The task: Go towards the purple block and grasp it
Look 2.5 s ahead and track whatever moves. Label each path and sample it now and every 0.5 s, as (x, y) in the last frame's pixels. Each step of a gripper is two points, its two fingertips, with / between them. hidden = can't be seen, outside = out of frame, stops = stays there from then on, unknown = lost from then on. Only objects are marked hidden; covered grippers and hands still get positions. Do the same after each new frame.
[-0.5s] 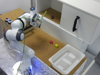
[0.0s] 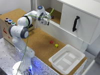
gripper: (48, 19)/(43, 18) (52, 18)/(47, 17) (54, 18)/(49, 17) (54, 18)/(50, 16) (54, 18)/(50, 16) (53, 17)/(51, 16)

